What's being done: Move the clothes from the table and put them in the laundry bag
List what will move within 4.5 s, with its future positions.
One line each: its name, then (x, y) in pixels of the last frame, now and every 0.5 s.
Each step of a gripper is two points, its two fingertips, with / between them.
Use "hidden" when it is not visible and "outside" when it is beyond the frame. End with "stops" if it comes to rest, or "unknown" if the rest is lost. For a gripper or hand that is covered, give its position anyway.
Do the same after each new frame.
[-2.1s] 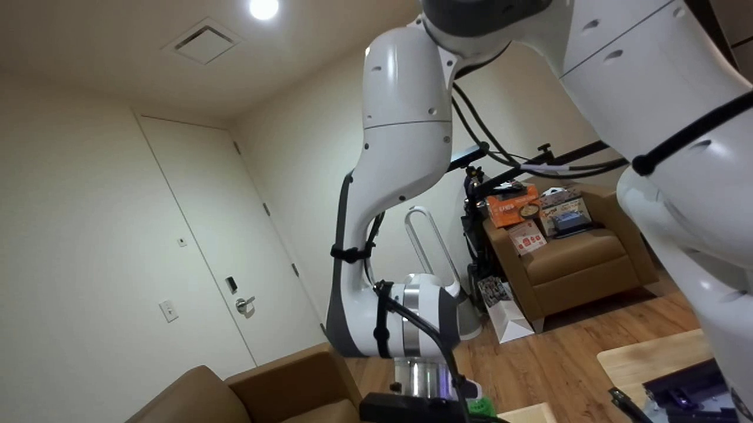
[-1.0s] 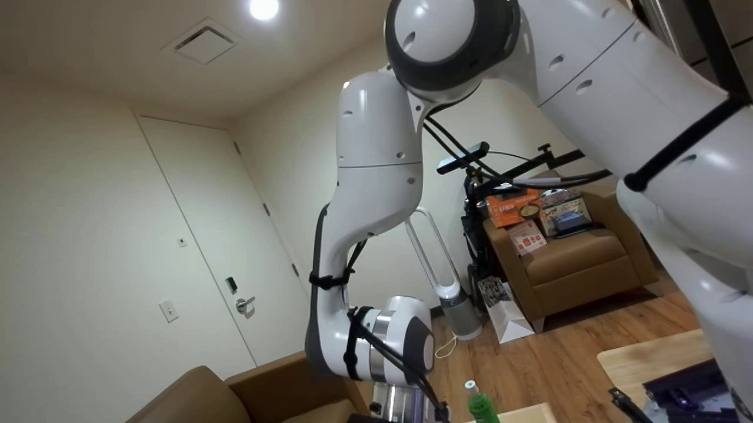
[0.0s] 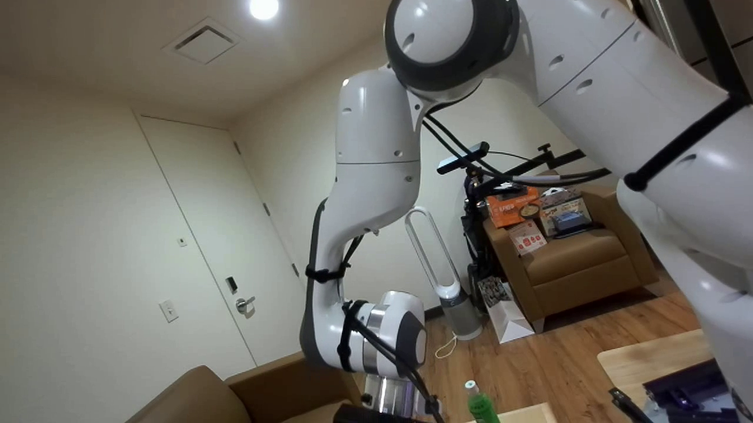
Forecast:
gripper: outside outside outside outside outside outside outside (449, 406)/outside (442, 379)/outside (436, 367)/outside

